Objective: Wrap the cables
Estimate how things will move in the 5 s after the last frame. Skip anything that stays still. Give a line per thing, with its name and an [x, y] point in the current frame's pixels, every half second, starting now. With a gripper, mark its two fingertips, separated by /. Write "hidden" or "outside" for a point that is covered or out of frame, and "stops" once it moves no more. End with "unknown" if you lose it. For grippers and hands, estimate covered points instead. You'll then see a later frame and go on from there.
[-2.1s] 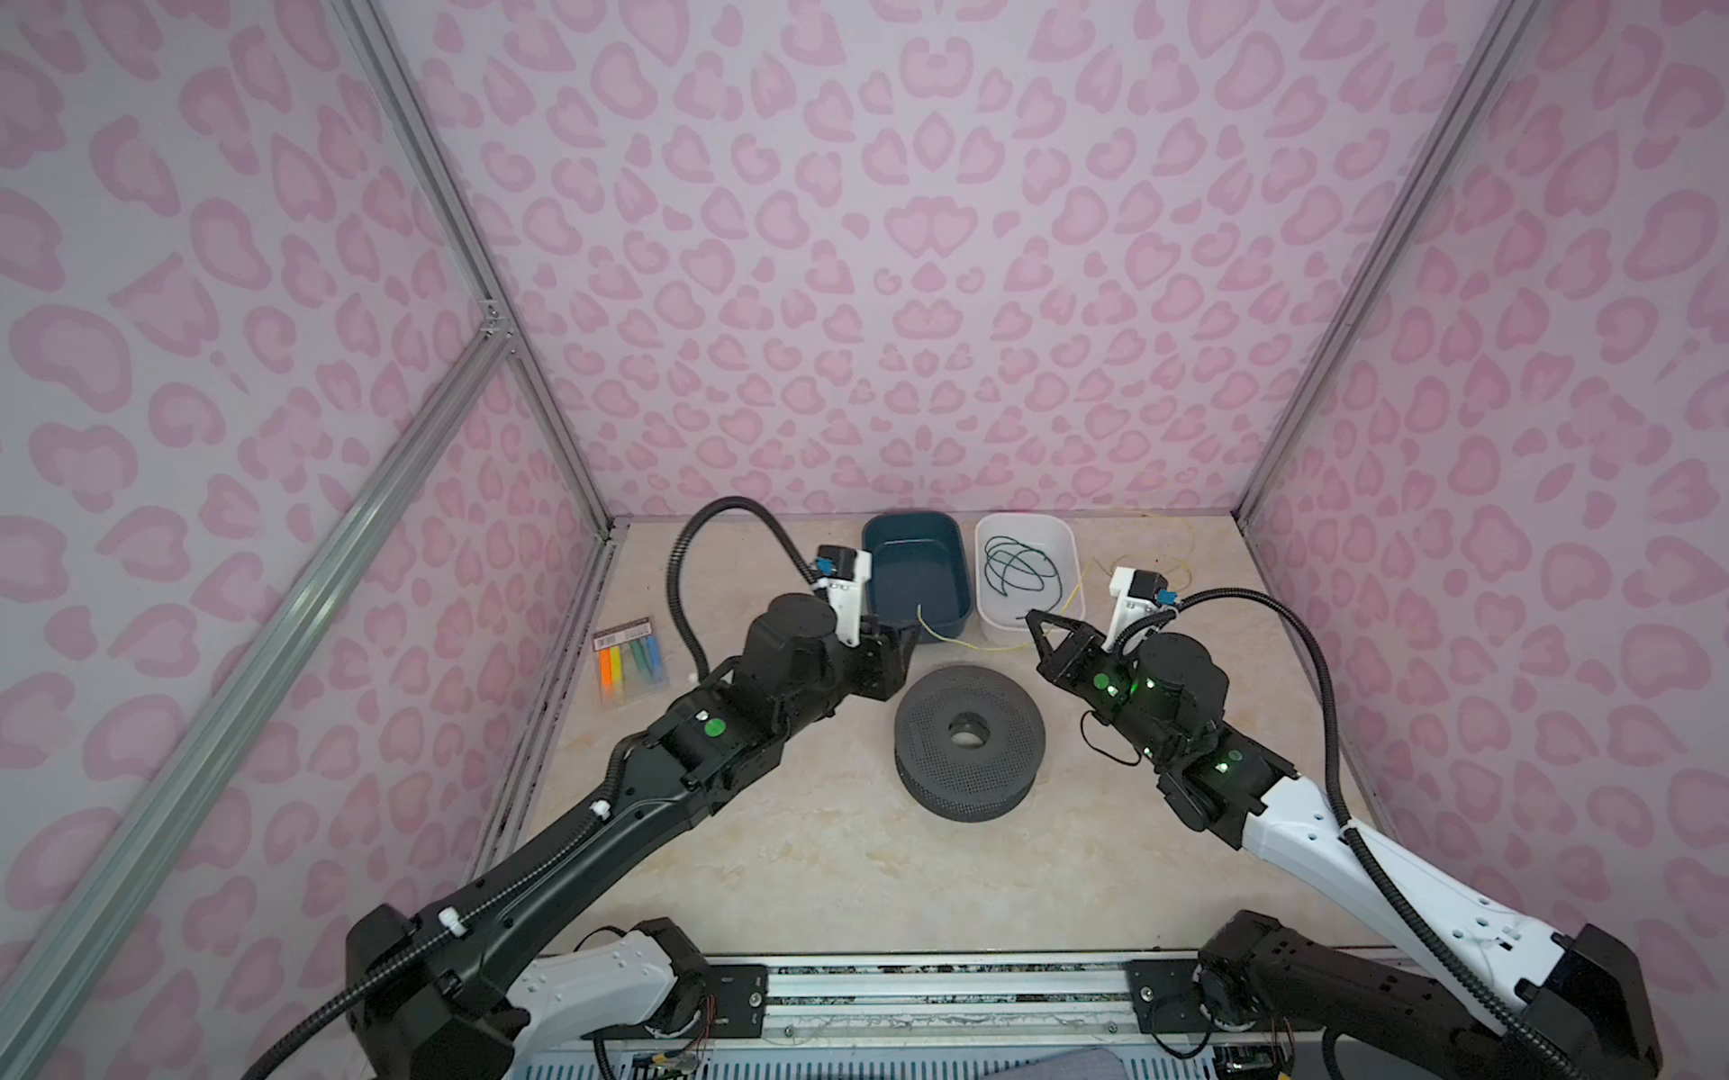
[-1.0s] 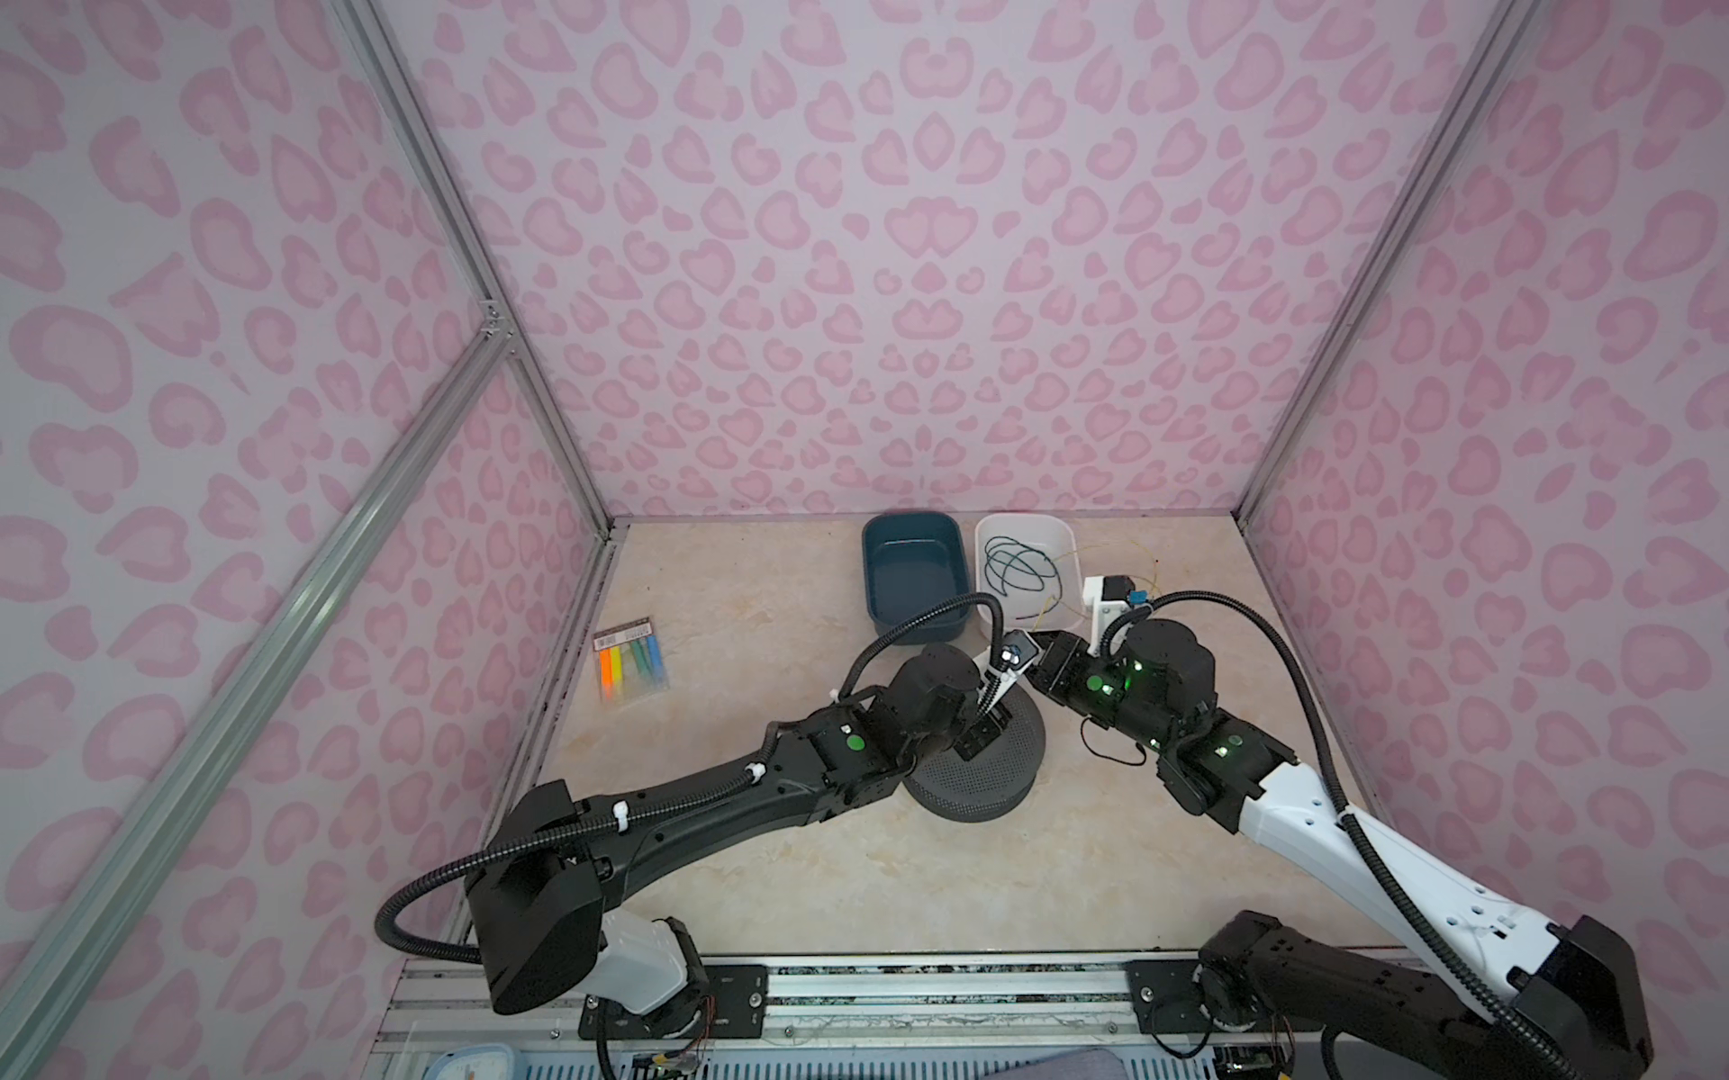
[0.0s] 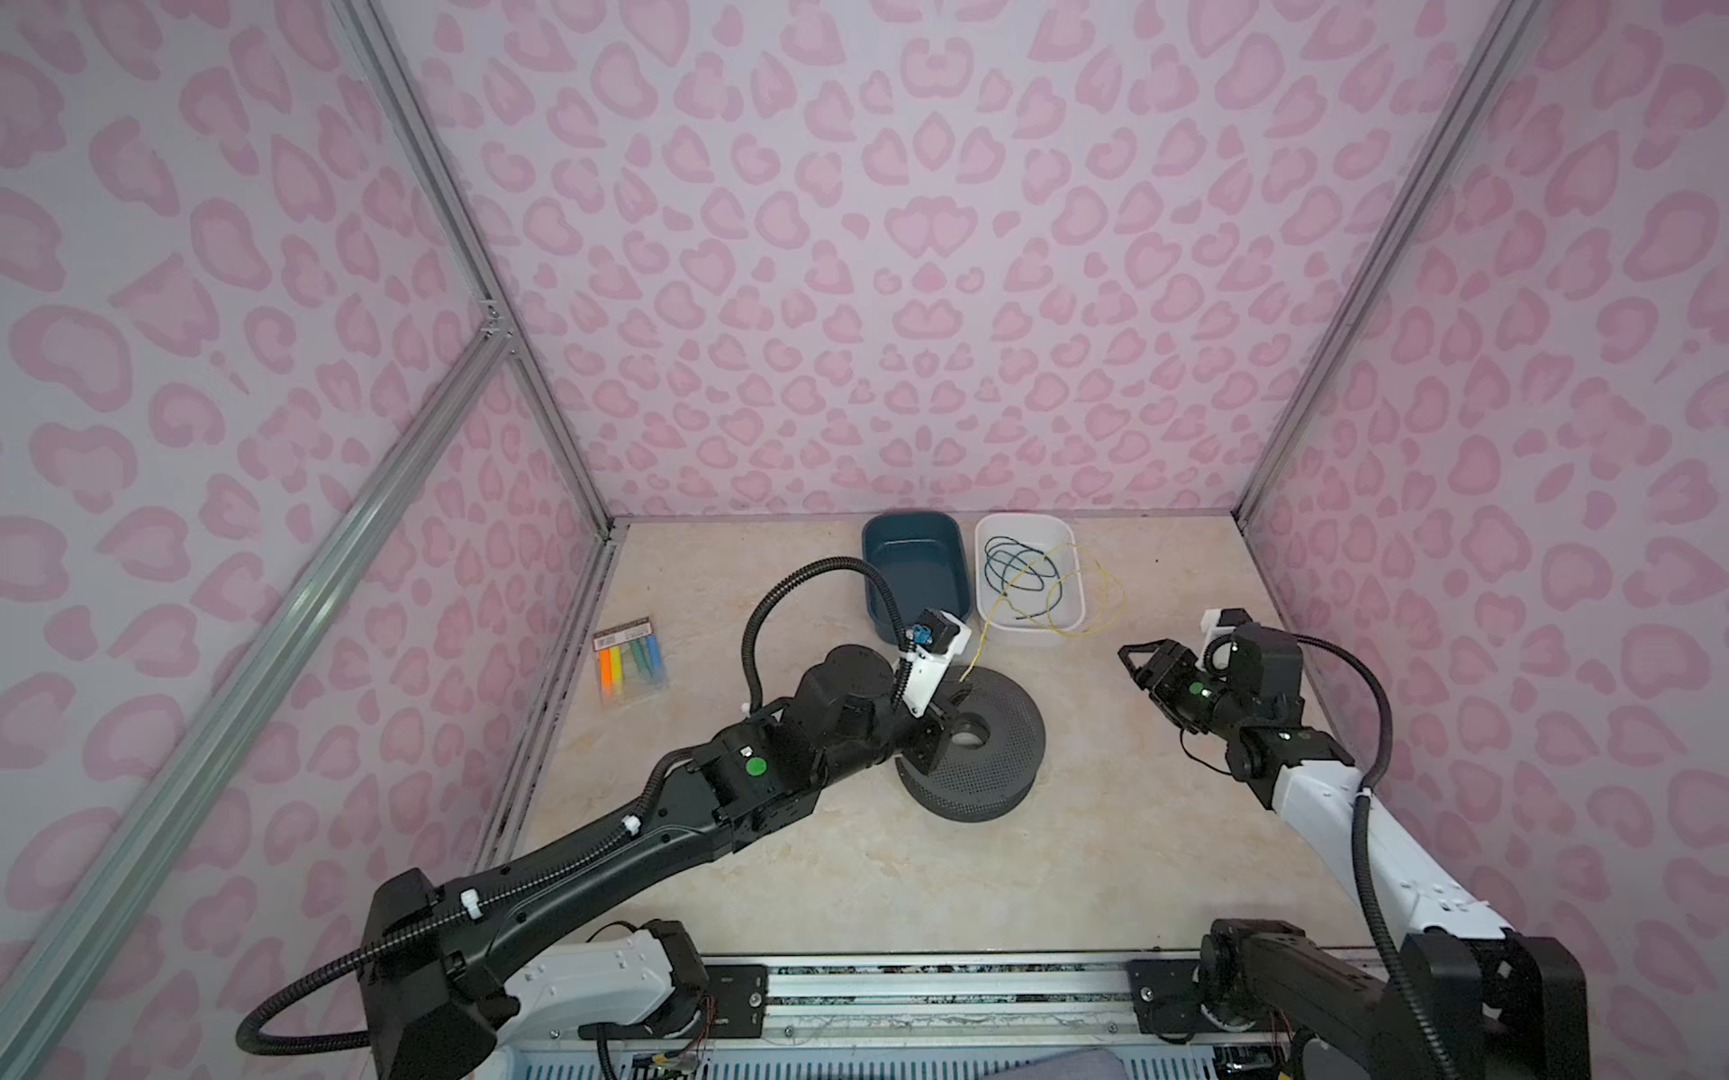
thin yellow cable: [1054, 629] [1054, 632] [1081, 621] [1091, 621] [1058, 602] [1034, 625] [971, 643] [971, 643] [977, 647] [972, 659] [968, 661]
robot's left gripper: [968, 685]/[970, 687] [967, 693]/[969, 695] [925, 690]/[927, 692] [893, 710]/[895, 711] [883, 607]/[916, 629] [1059, 646]/[1081, 681] [1086, 625]/[1098, 643] [1090, 635]/[1091, 636] [1052, 624]/[1054, 625] stops
robot's right gripper: [1122, 650]/[1142, 673] [1107, 628]/[1115, 640] [1138, 618]/[1138, 619] [1196, 579]/[1197, 581] [1156, 592]/[1157, 594] [1112, 604]/[1113, 605] [1092, 614]/[1092, 615] [1092, 617]/[1093, 618] [1124, 584]/[1140, 597] [1087, 612]/[1098, 627] [1070, 613]/[1071, 615]

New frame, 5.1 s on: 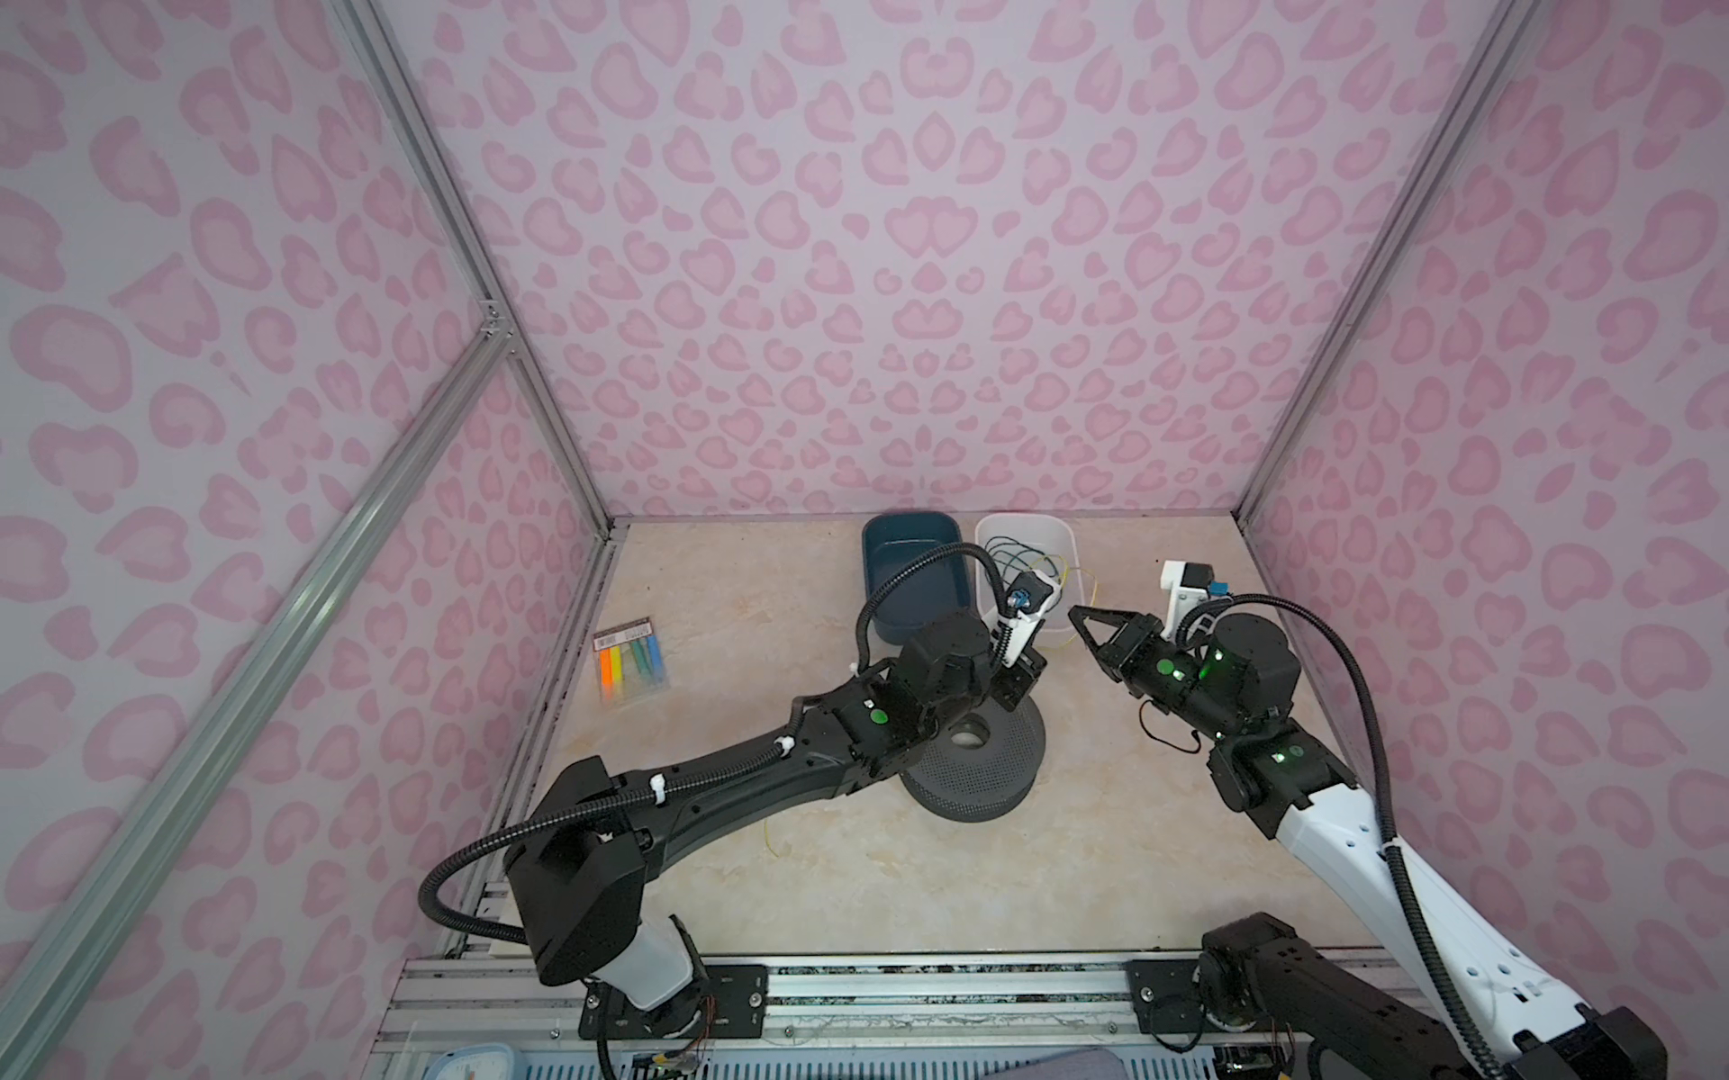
thin yellow cable: [967, 661] [1032, 629] [1075, 599] [1100, 591] [1117, 584] [1086, 581] [969, 657] [934, 692] [925, 700] [908, 719] [899, 739]
robot's left gripper: [1041, 621]/[1042, 622] [1006, 596]/[1007, 597] [943, 619]/[945, 620] [945, 672]/[946, 674] [971, 705]/[972, 706] [937, 715]/[962, 742] [992, 591]/[1028, 629] [1122, 597]/[1143, 632] [1131, 599]/[1132, 601] [1073, 656]/[1074, 659] [1032, 716]/[1033, 719]
robot's right gripper: [1072, 611]/[1073, 612] [1114, 608]/[1115, 609] [1198, 577]/[1199, 578] [1254, 507]/[1253, 508] [1251, 483]/[1251, 484] [1252, 488]/[1252, 489] [1200, 522]/[1200, 523] [1153, 545]/[1154, 546] [1142, 561]/[1142, 562] [1185, 547]/[1196, 570] [1076, 570]/[1077, 582]

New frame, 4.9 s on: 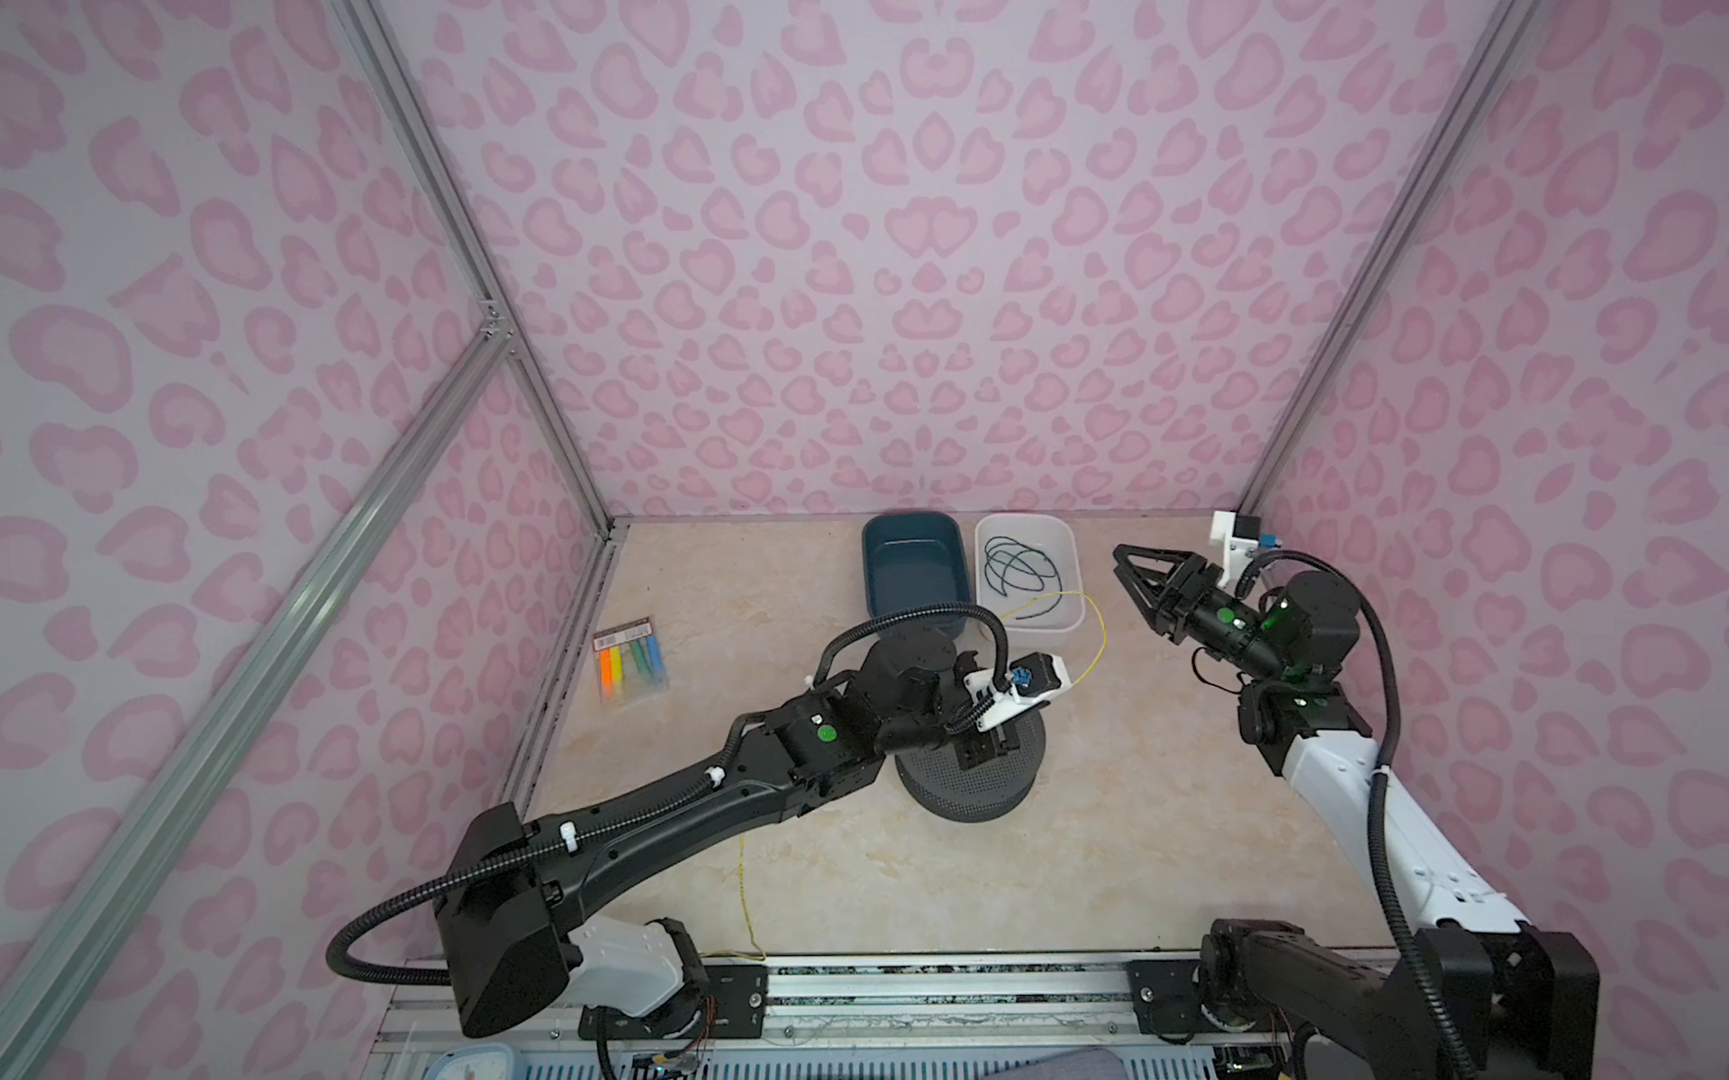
thin yellow cable: [908, 734] [879, 752] [864, 761] [863, 760] [898, 747] [915, 740] [908, 740] [904, 739] [914, 732] [923, 724] [954, 678]
robot's left gripper: [1045, 700]/[1046, 702] [994, 734]/[995, 736] [977, 745]/[977, 747] [974, 742]/[975, 745] [970, 706]/[972, 708] [989, 694]/[991, 696] [990, 690]/[992, 692] [968, 713]/[970, 715] [1001, 682]/[1003, 684] [1040, 674]/[1042, 676] [967, 625]/[1015, 675]
robot's right gripper: [1116, 550]/[1116, 567] [1037, 604]/[1063, 601] [986, 664]/[1021, 636] [1011, 613]/[1013, 612] [1074, 589]/[1076, 589] [1091, 545]/[1091, 546] [1114, 535]/[1114, 537] [1178, 513]/[1182, 531] [1049, 620]/[1062, 635] [1054, 630]/[1056, 631] [1127, 596]/[1127, 597]

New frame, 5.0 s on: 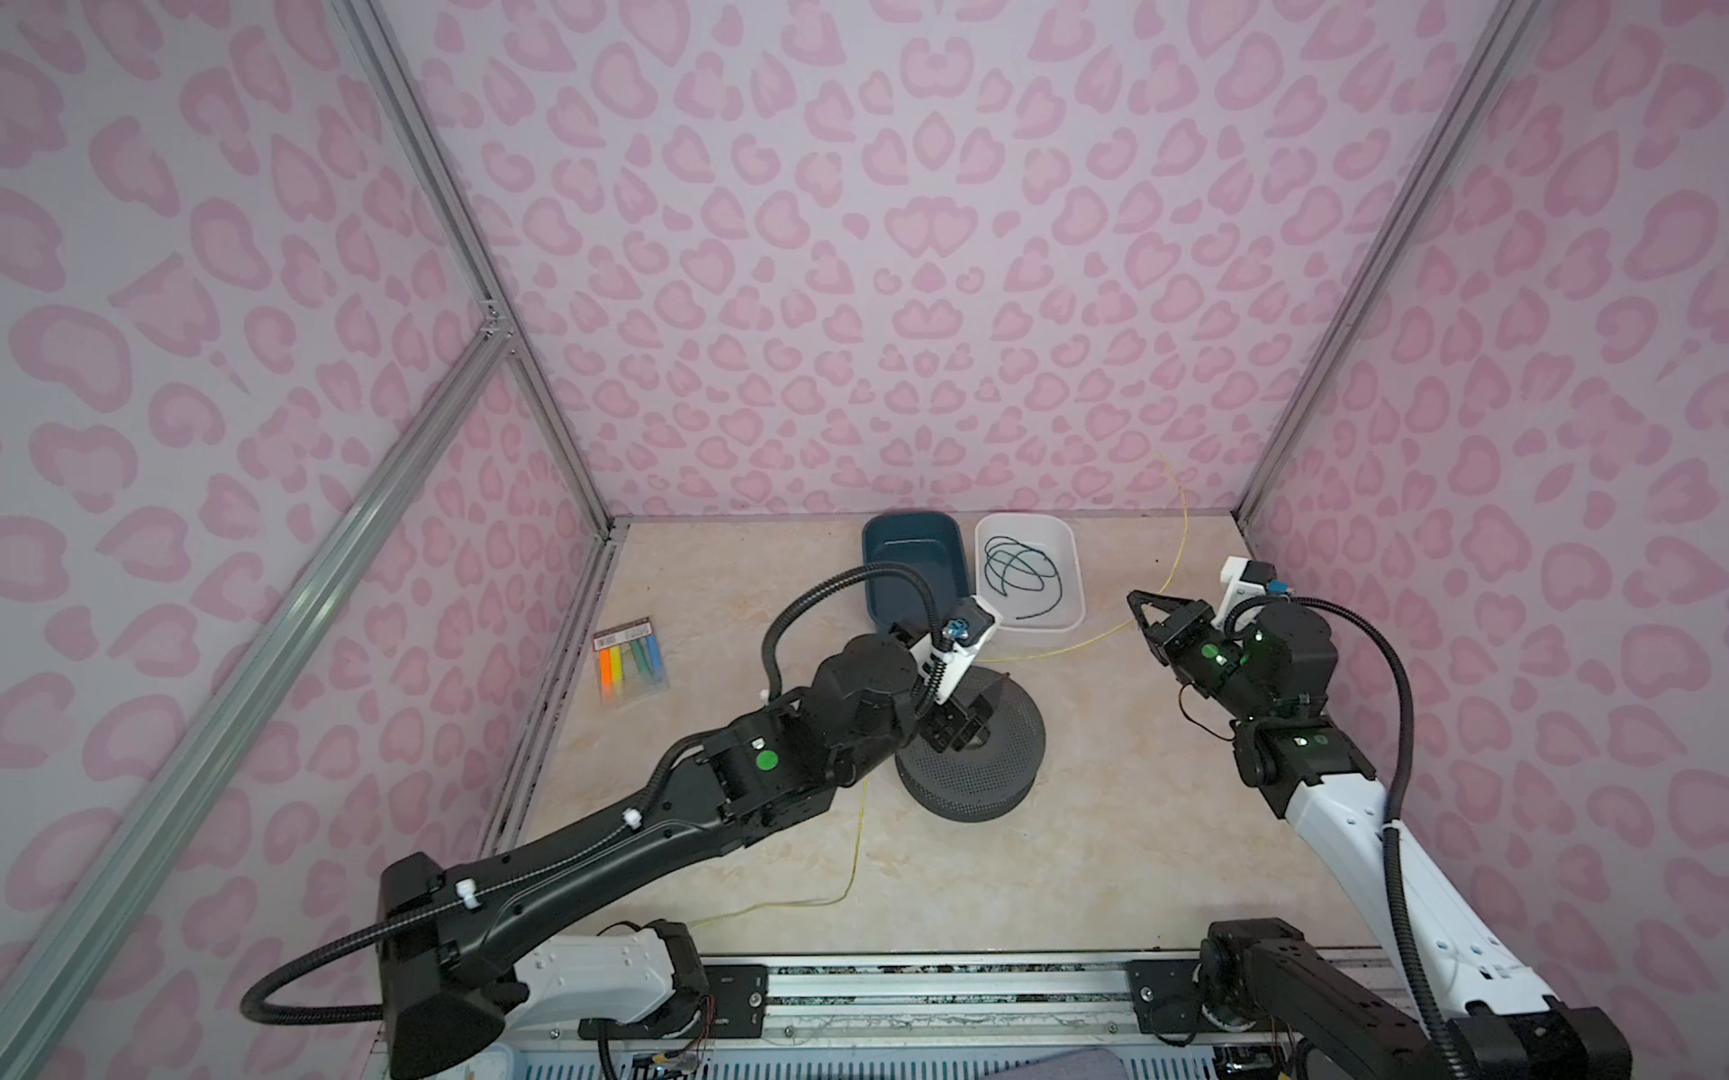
thin yellow cable: [956, 675] [951, 662] [975, 642] [1073, 564] [1081, 536] [1059, 572] [1075, 578] [1058, 640] stops
robot's left gripper: [953, 625]/[1004, 675] [842, 780]/[893, 816] [860, 802]/[862, 803] [1006, 661]/[1008, 662] [1032, 608]/[1034, 609] [1048, 590]/[1049, 590] [1052, 590]/[1062, 593] [931, 582]/[984, 605] [878, 675]/[919, 711] [851, 711]/[876, 732] [859, 728]/[860, 729]
robot's right gripper: [1130, 595]/[1130, 596] [1137, 597]/[1138, 598] [1149, 589]/[1150, 590] [1184, 572]/[1196, 610] [1170, 585]/[1184, 609] [1017, 652]/[1050, 639] [1020, 653]/[1023, 652] [1038, 656]/[1039, 655] [1040, 663]/[1042, 663] stops

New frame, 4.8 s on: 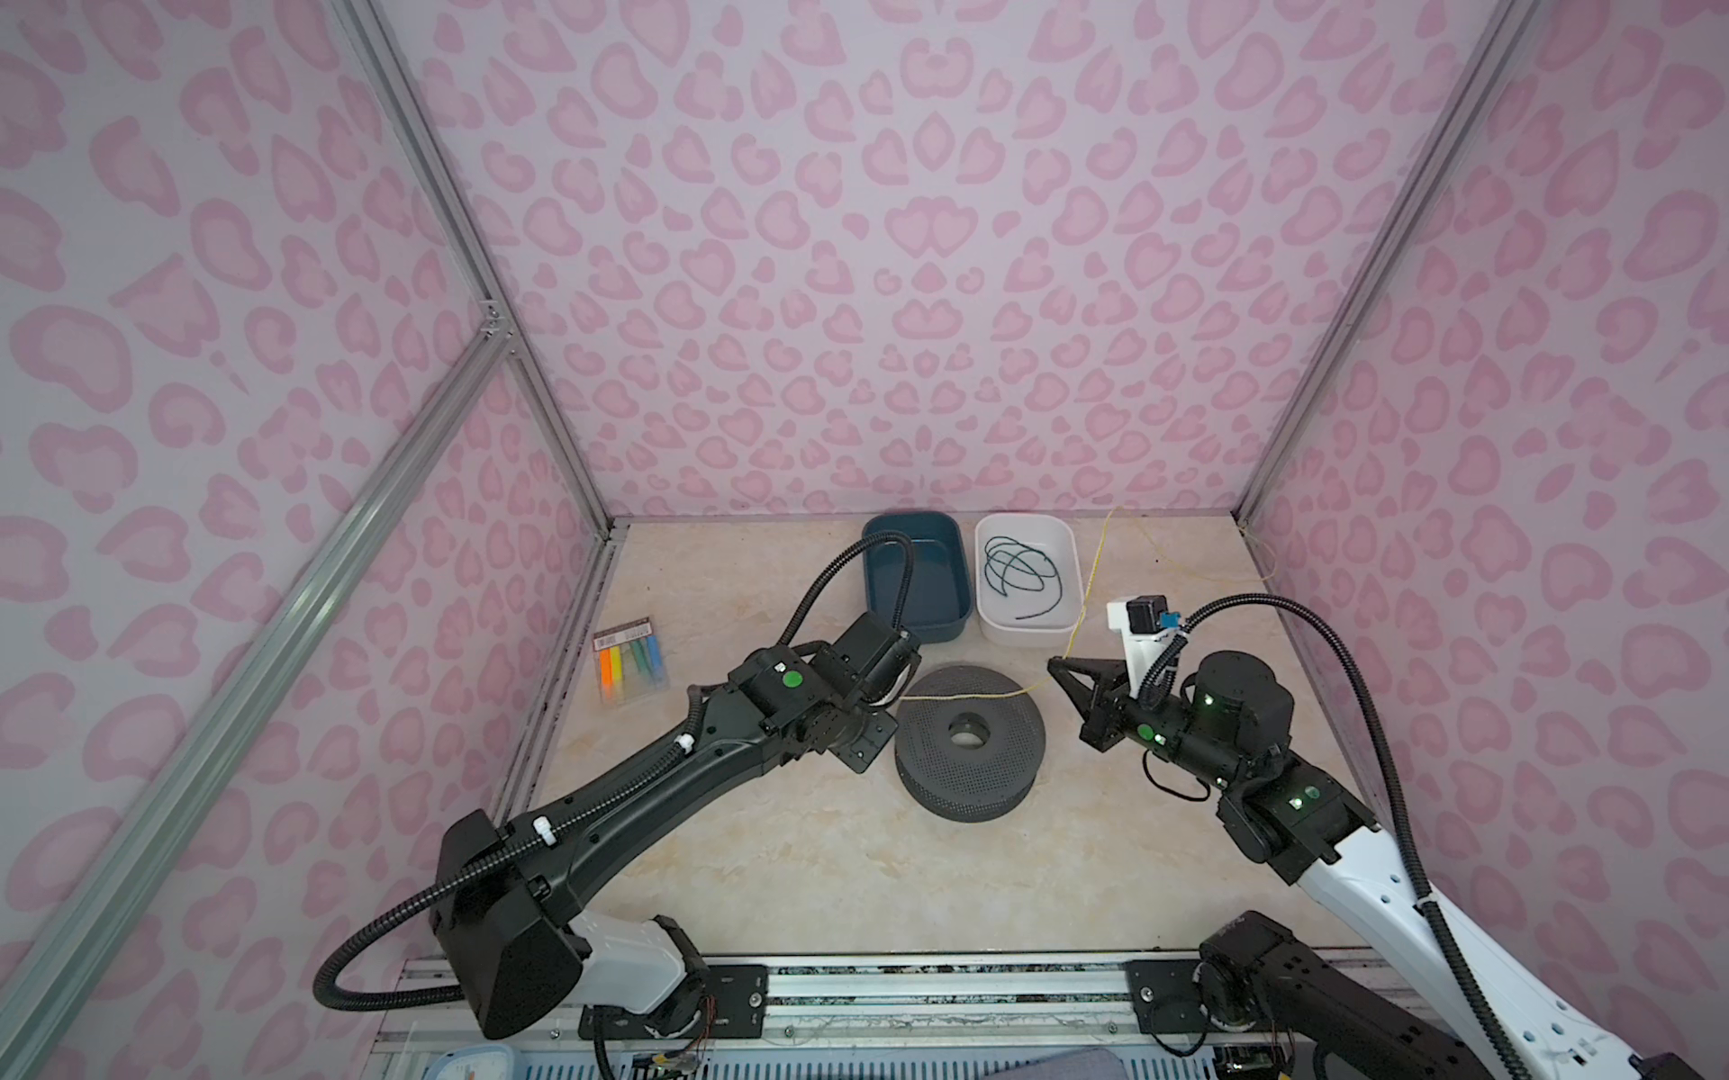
thin yellow cable: [1056, 656] [1077, 640] [1094, 603] [1110, 577] [1113, 576] [1097, 593] [1082, 611] stops
robot's left gripper: [857, 721]/[858, 721] [882, 741]/[884, 742] [961, 725]/[963, 726] [1003, 706]/[1004, 706] [1011, 703]/[1012, 704] [1010, 705]/[1011, 706] [987, 681]/[1011, 697] [955, 682]/[981, 698] [986, 711]/[989, 713] [1004, 730]/[1007, 732] [1009, 729]/[1010, 731]
robot's right gripper: [1049, 664]/[1050, 664] [1054, 659]/[1064, 656] [1075, 654]/[1104, 660] [1050, 686]/[1064, 697] [1027, 665]/[1034, 675] [1008, 663]/[1010, 666] [1016, 662]/[1016, 663] stops

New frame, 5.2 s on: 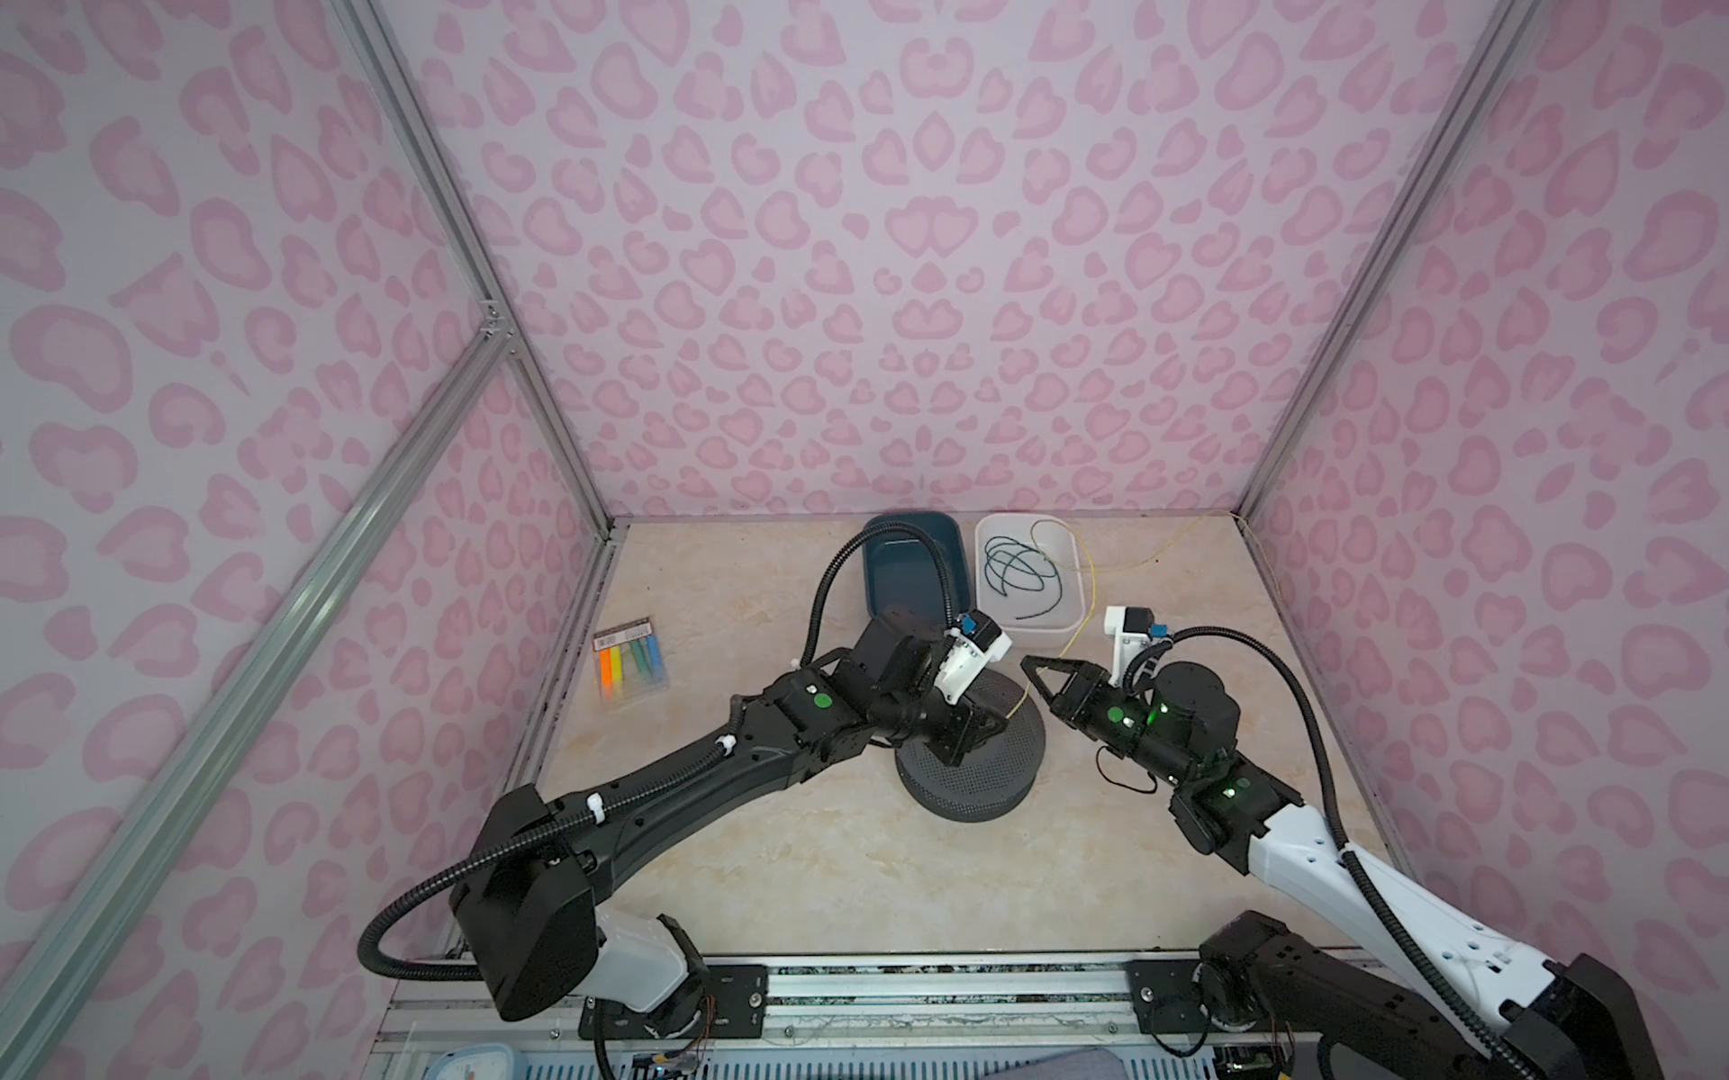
thin yellow cable: [1086, 616] [1097, 607] [1089, 613] [1091, 621] [1091, 621] [1094, 618] [1097, 616] [1101, 613] [1113, 605] [1129, 610] [1129, 610]
dark gray spool: [967, 740] [967, 740] [967, 740] [967, 740] [970, 740] [973, 738] [975, 737] [962, 721] [921, 688] [924, 710] [927, 713]
robot's left gripper: [1003, 726]/[1006, 729] [927, 701]/[962, 726] [893, 689]/[931, 700] [885, 732]/[915, 724] [908, 740]/[921, 732] [915, 737]/[924, 731] [920, 734]/[925, 729] [923, 698]/[924, 698] [924, 675]/[926, 675] [944, 700]/[947, 702] [953, 704]/[956, 706]
robot's right gripper: [1027, 659]/[1028, 660] [1040, 643]/[1041, 644] [1033, 655]/[1034, 656] [1040, 671]/[1040, 672] [1038, 667]/[1039, 667] [1039, 667]/[1039, 667] [1041, 661]/[1042, 662] [1042, 654]/[1043, 655] [1058, 641]/[1059, 642] [1077, 643]/[1078, 644] [1076, 646]/[1077, 646]

